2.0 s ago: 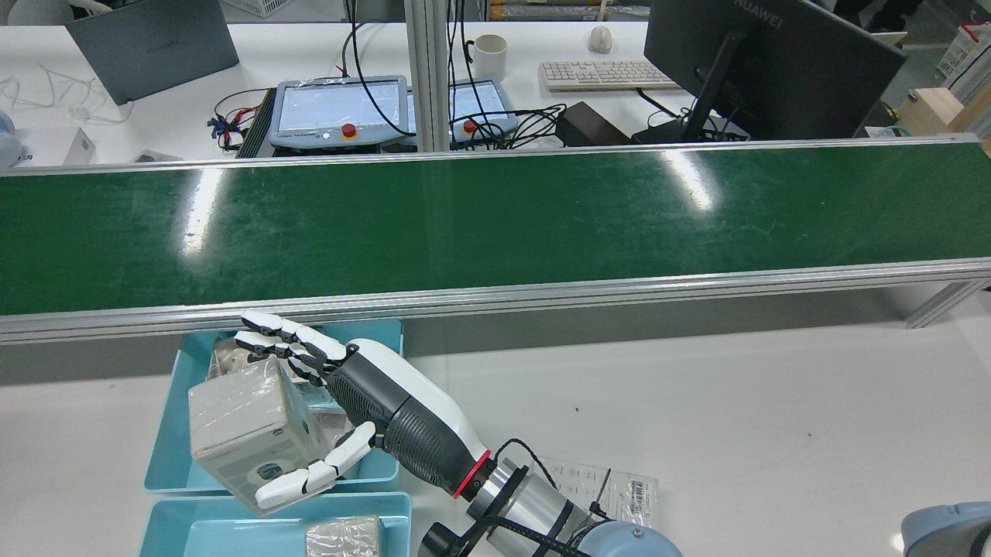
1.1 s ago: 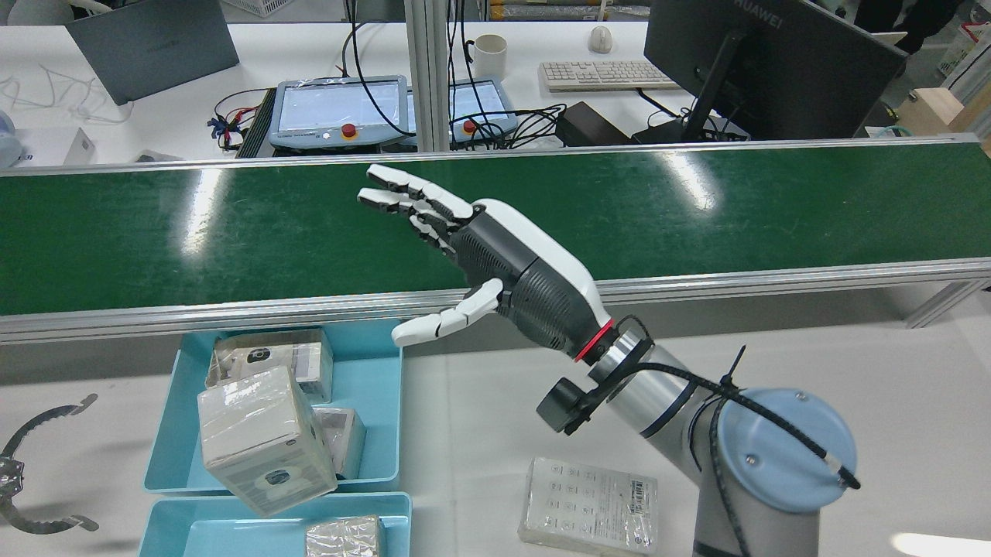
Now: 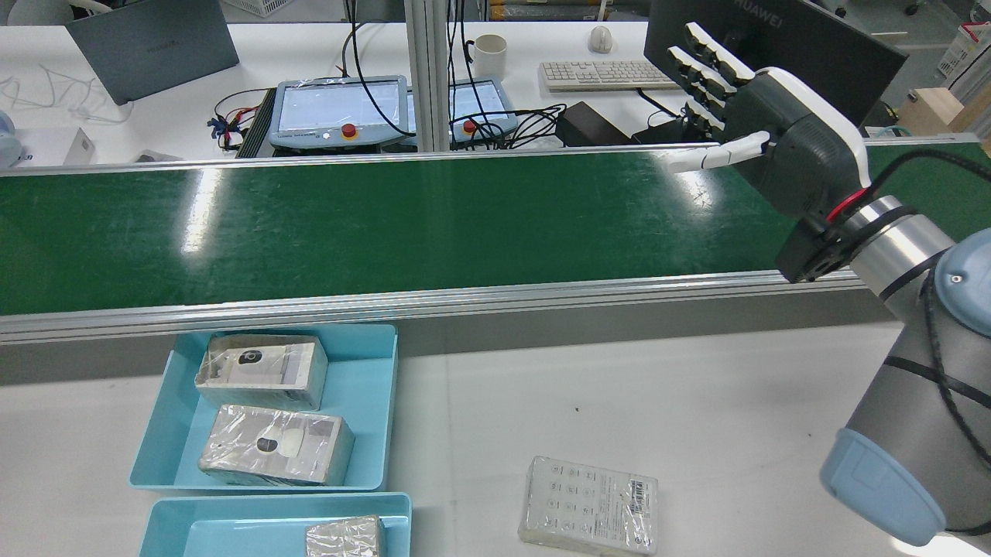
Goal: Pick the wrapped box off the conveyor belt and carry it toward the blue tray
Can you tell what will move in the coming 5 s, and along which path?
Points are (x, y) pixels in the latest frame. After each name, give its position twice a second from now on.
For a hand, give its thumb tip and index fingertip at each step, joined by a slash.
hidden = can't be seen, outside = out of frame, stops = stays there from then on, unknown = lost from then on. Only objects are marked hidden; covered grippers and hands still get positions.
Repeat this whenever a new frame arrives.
tall plastic-wrapped box: hidden hidden (8, 201) (14, 194) (20, 187) (32, 177) (46, 174) (72, 172) (93, 170) (114, 169) (134, 168)
shiny plastic-wrapped box: (276, 446) (276, 446) (278, 444) (256, 436) (65, 405) hidden hidden hidden hidden hidden hidden
wrapped box with grey stripe: (262, 371) (262, 371) (262, 371) (262, 371) (262, 371) (262, 371) (262, 371) (262, 371) (262, 371) (262, 371) (281, 389)
five-fingered robot hand: (666, 164)/(689, 26) (726, 136)/(734, 2) (694, 150)/(688, 45) (690, 139)/(673, 41) (684, 132)/(663, 39) (666, 129)/(648, 35) (658, 131)/(643, 40) (654, 134)/(637, 45) (651, 133)/(632, 44) (647, 131)/(628, 44) (644, 131)/(624, 43)

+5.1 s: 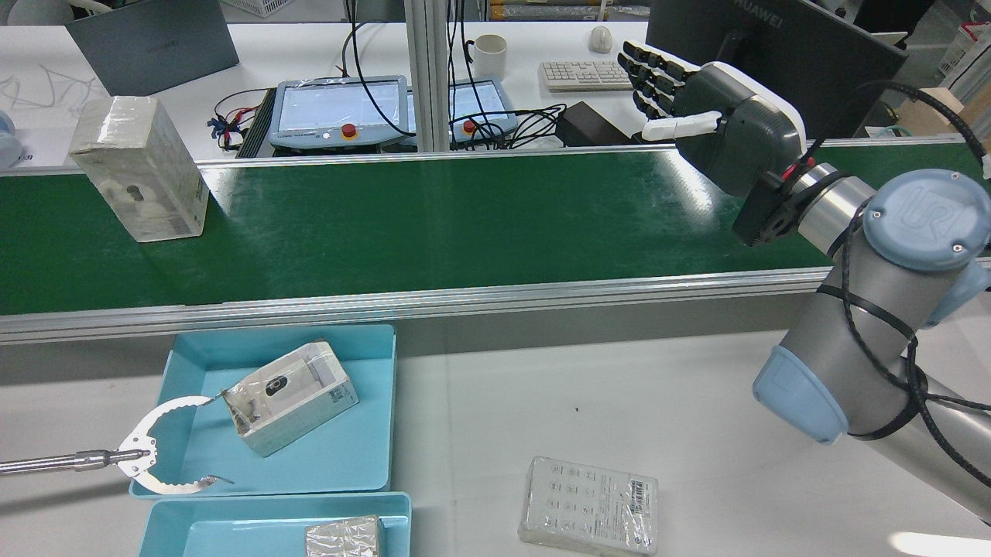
tall plastic-wrapped box: (139, 167) (175, 166) (186, 166) (222, 164) (248, 162) (269, 162) (300, 161) (323, 159) (343, 159) (358, 159) (386, 159)
wrapped box with grey stripe: (290, 398) (299, 395) (319, 384) hidden hidden hidden hidden hidden hidden hidden hidden
silvery wrapped box: (344, 542) (344, 542) (344, 542) (344, 542) (344, 542) (344, 542) (344, 542) (344, 542) (344, 542) (344, 542) (313, 544)
blue tray: (271, 408) (286, 407) (303, 405) (286, 409) (276, 412) stops
five-fingered robot hand: (643, 132)/(624, 43) (627, 133)/(610, 46) (627, 135)/(609, 46) (611, 149)/(594, 61) (599, 159)/(585, 69) (594, 161)/(584, 66) (590, 160)/(582, 63) (594, 156)/(584, 59) (599, 152)/(588, 55) (607, 159)/(593, 62) (602, 163)/(591, 68)

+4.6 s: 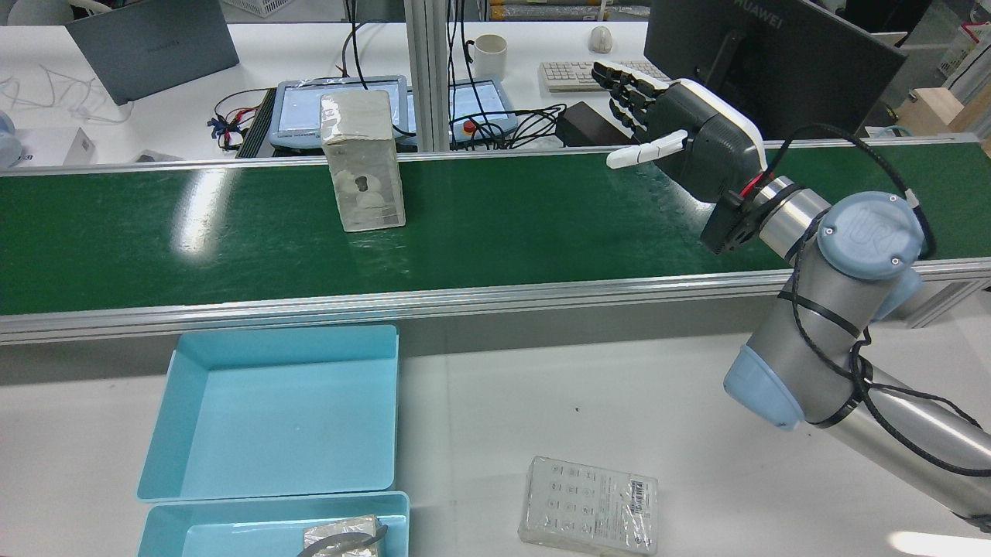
tall plastic-wrapped box: (362, 159) (393, 158) (421, 158) (441, 156) (473, 155) (494, 154) (515, 154) (536, 153) (554, 153) (569, 159) (541, 187)
silvery wrapped box: (344, 542) (303, 545) (276, 549) (302, 554) hidden hidden hidden hidden hidden hidden hidden
five-fingered robot hand: (609, 161)/(595, 63) (600, 164)/(589, 69) (590, 166)/(584, 73) (578, 162)/(574, 70) (571, 169)/(564, 78) (567, 172)/(558, 83) (564, 175)/(553, 89) (561, 176)/(550, 93) (565, 168)/(559, 96) (571, 160)/(567, 99) (545, 164)/(537, 107)

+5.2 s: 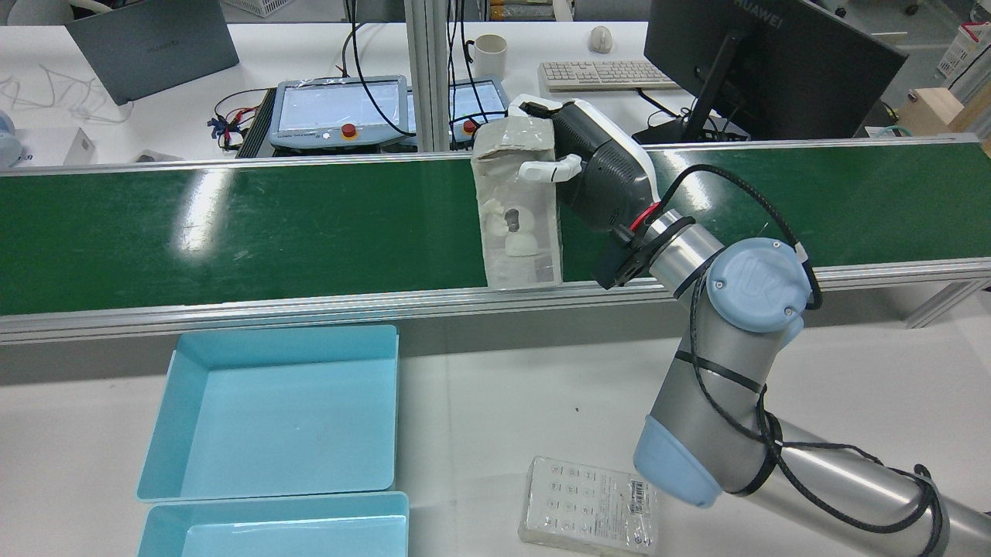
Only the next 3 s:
tall plastic-wrapped box: (516, 203) (422, 272) (368, 313) (315, 354) (266, 444) (257, 438) (257, 438)
five-fingered robot hand: (520, 170)/(511, 113) (423, 249)/(420, 170) (353, 307)/(359, 200) (283, 364)/(298, 230) (261, 389)/(306, 203) (263, 382)/(311, 182) (430, 249)/(436, 59)

